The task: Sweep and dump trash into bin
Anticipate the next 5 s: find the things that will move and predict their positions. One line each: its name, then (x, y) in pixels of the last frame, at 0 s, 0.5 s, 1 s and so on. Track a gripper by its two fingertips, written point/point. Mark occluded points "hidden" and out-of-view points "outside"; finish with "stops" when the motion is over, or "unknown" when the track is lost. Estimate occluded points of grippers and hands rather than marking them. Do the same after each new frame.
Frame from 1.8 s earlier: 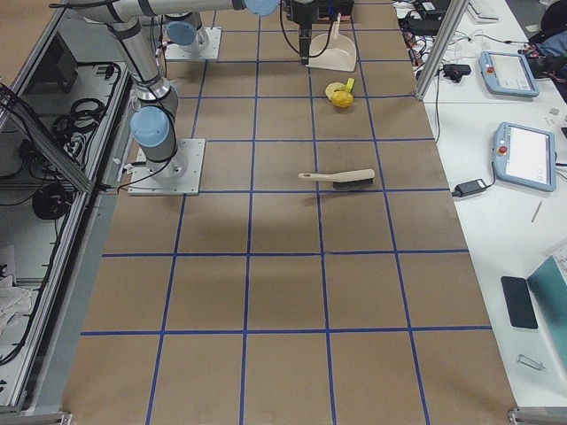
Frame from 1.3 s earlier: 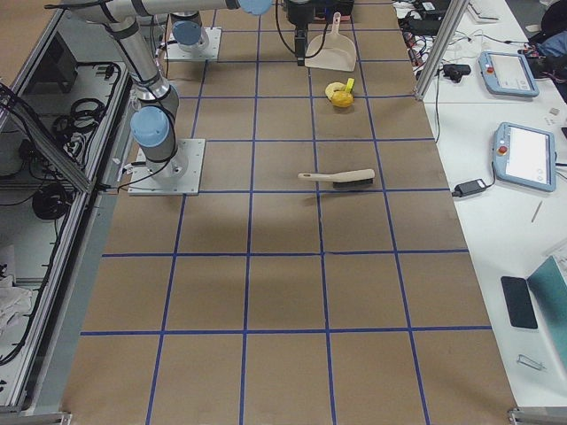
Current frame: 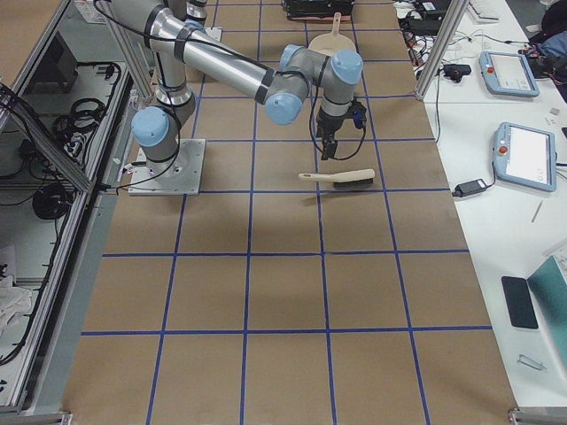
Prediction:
beige hand brush with black bristles: (343, 179) (343, 179) (343, 179) (343, 179) (343, 179) (343, 179) (342, 177) (344, 174) (351, 171) (350, 153) (348, 133)
robot's left gripper: (346, 12)/(330, 13) (349, 26)/(331, 26) (345, 28)/(328, 27) (342, 28)/(325, 26) (340, 29)/(323, 26) (338, 29)/(325, 27) (334, 30)/(327, 29) stops
robot's right gripper: (319, 134)/(323, 155) (317, 149)/(323, 170) (314, 160)/(320, 180) (309, 166)/(314, 184) (306, 169)/(311, 186) (307, 170)/(311, 185) (308, 173)/(311, 183) (309, 175)/(310, 181) (318, 168)/(318, 174) (322, 145)/(323, 150) (318, 121)/(318, 126)

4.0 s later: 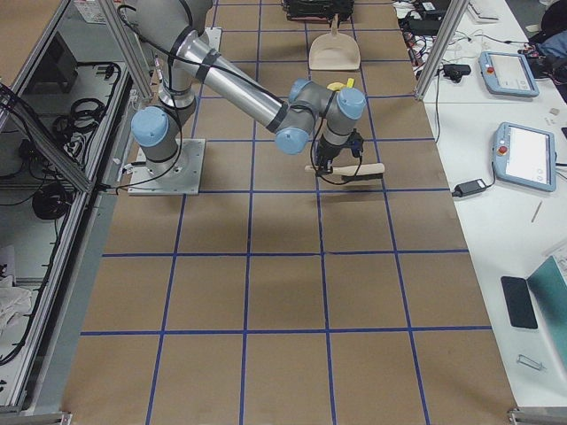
beige hand brush with black bristles: (352, 171) (350, 151) (348, 132) (345, 116) (340, 111) (335, 107) (331, 101) (331, 92) (330, 83) (328, 73) (325, 63)
round yellow-orange toy food: hidden hidden hidden (343, 99) (343, 97) (343, 95) (344, 93) (342, 85) (341, 78) (342, 71) (342, 64)
pale yellow curved pastry: (334, 89) (334, 89) (334, 89) (334, 89) (334, 89) (335, 89) (335, 87) (334, 81) (333, 75) hidden hidden
yellow-green sponge: (350, 85) (350, 85) (350, 85) (350, 85) (350, 85) (350, 85) (350, 84) (351, 77) (351, 70) (351, 63) (349, 56)
robot's right gripper: (318, 167)/(319, 173) (322, 143)/(322, 149) (318, 120)/(317, 125) (310, 107)/(310, 112) (304, 101)/(304, 106) (301, 96)/(300, 101) (300, 94)/(300, 98) (303, 86)/(302, 91) (301, 77)/(300, 82) (297, 68)/(296, 72) (294, 57)/(294, 61)

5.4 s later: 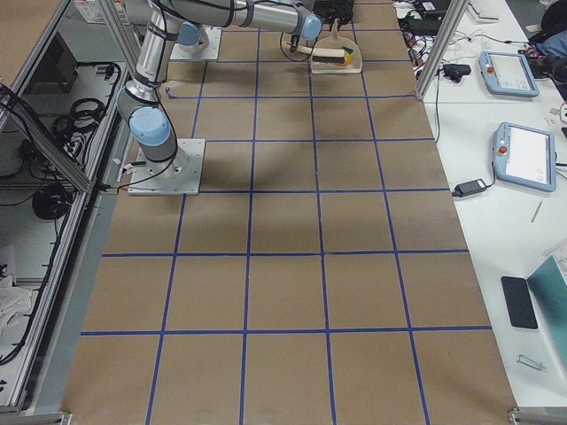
beige hand brush with black bristles: (322, 54) (333, 63) (343, 72) (353, 81) (357, 112) (352, 148) (352, 162) (352, 169) (353, 175) stops
beige dustpan: (337, 52) (338, 50) (338, 47) (339, 44) (339, 25) (338, 8) hidden hidden hidden hidden hidden
round yellow-orange toy food: (343, 58) (343, 57) (343, 55) (343, 53) hidden (342, 6) hidden hidden hidden hidden hidden
robot's left gripper: (336, 33)/(330, 32) (336, 31)/(330, 31) (336, 30)/(330, 30) (337, 28)/(331, 28) (336, 15)/(330, 15) outside outside outside outside outside outside
robot's right gripper: (292, 49)/(291, 54) (298, 45)/(297, 50) (303, 46)/(302, 51) (317, 67)/(316, 71) (322, 98)/(321, 102) (316, 140)/(315, 146) (317, 157)/(317, 163) (319, 165)/(320, 170) (319, 168)/(319, 174) stops

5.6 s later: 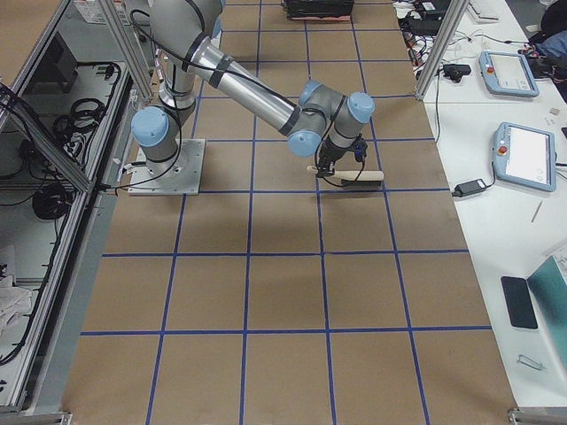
robot's right gripper: (318, 171)/(318, 177) (319, 170)/(320, 178) (323, 163)/(324, 182) (331, 142)/(333, 161) (328, 100)/(331, 117) (317, 71)/(321, 88) (308, 65)/(311, 82) (306, 65)/(309, 83) (305, 65)/(308, 82) stops

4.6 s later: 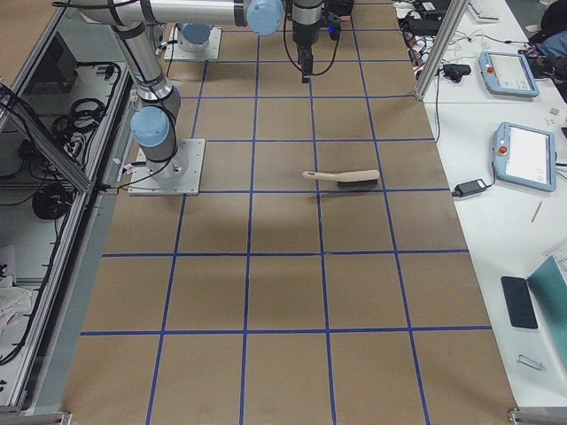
beige dustpan: hidden hidden hidden hidden hidden hidden (338, 2) (335, 6) (334, 17) (336, 32) (337, 44)
robot's left gripper: outside outside outside outside outside outside outside outside (338, 4)/(332, 3) (342, 18)/(335, 17) (343, 25)/(337, 24)

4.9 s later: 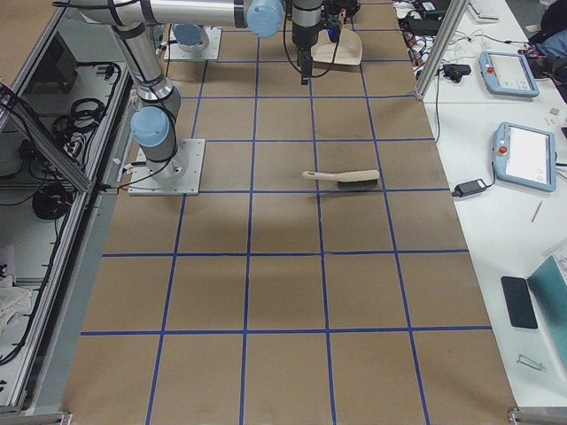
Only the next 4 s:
robot's left gripper: (343, 25)/(337, 23) (343, 27)/(337, 25) (344, 28)/(338, 27) (343, 29)/(337, 28) (346, 28)/(335, 25) (347, 15)/(332, 14) outside outside outside

